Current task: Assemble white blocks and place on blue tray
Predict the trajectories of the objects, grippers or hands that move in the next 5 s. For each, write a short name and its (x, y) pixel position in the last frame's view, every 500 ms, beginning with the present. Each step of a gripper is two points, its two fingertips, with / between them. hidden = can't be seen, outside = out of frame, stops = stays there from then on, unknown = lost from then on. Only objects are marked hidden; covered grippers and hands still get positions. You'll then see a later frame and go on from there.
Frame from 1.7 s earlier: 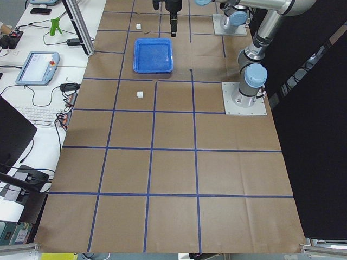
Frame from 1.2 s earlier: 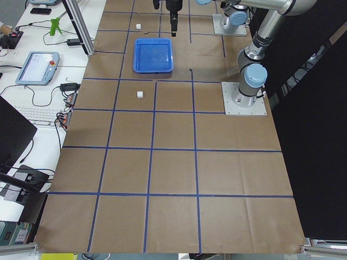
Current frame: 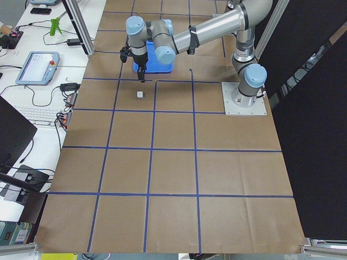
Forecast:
white block: (140, 94) (139, 94) (139, 95) (141, 89) (147, 71) (152, 57) (155, 56) stops
white block: hidden hidden hidden (138, 27) (138, 27) (138, 27) (138, 26) (138, 26) (139, 24) (141, 20) (144, 20)
robot's left gripper: (144, 82)/(145, 70) (142, 97)/(144, 86) (141, 99)/(143, 91) (139, 93)/(140, 89) (143, 67)/(147, 65) (150, 58)/(155, 58) (154, 57)/(159, 58) (154, 59)/(159, 60) (150, 52)/(163, 54) (163, 38)/(178, 37) (169, 35)/(181, 29)
robot's right gripper: outside outside (148, 0)/(136, 0) (147, 14)/(135, 13) (145, 24)/(135, 23) (145, 26)/(134, 25) (145, 26)/(134, 25) (141, 27)/(136, 27) (140, 26)/(136, 26) (140, 19)/(136, 18) (149, 20)/(144, 20)

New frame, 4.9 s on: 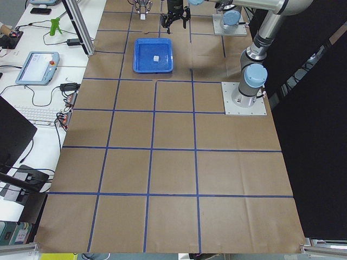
white block: (143, 17) (147, 30) (152, 43) (156, 52) stops
robot's left gripper: (169, 34)/(184, 29) (167, 37)/(173, 28) (169, 36)/(170, 26) stops
robot's right gripper: (146, 18)/(142, 18) (153, 32)/(148, 32) (156, 48)/(151, 47) (159, 53)/(154, 53) stops

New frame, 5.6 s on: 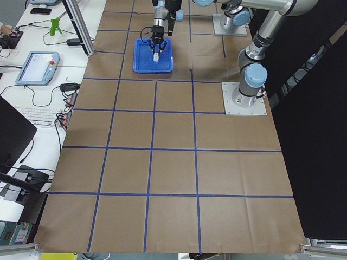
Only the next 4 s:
robot's right gripper: (159, 56)/(154, 55) (159, 56)/(154, 55) (159, 56)/(154, 55) (161, 56)/(152, 55) (157, 48)/(145, 46) (156, 33)/(146, 31) (159, 17)/(153, 13) (167, 0)/outside outside

